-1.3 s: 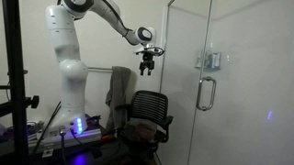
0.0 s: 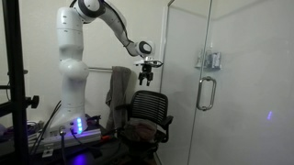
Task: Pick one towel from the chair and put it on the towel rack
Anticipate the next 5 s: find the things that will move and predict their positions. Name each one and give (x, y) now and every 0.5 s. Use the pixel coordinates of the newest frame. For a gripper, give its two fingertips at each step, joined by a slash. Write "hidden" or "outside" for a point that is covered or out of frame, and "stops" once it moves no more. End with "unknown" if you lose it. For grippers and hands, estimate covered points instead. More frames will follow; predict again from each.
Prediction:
gripper: (148, 86)/(141, 85) (152, 89)/(146, 90) (150, 91)/(145, 92) (145, 104)/(140, 105) (144, 103)/(139, 105) (142, 115)/(139, 115) (144, 117)/(141, 119) (145, 119)/(145, 120) (146, 123)/(146, 123) (147, 123)/(148, 121) (149, 128)/(148, 125)

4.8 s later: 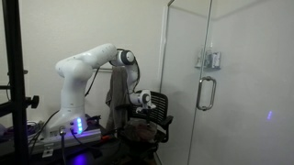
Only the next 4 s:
brown and grey towel: (142, 130) (142, 130) (143, 130) (145, 129) (151, 123) (157, 112) (154, 101) (148, 87) (143, 72)
gripper: (149, 127)/(148, 124) (148, 128)/(148, 126) (148, 129)/(148, 128) (152, 127)/(152, 127) (162, 107)/(162, 107) (161, 87)/(161, 87) (160, 87)/(160, 87) (151, 71)/(151, 71) (143, 51)/(143, 51)

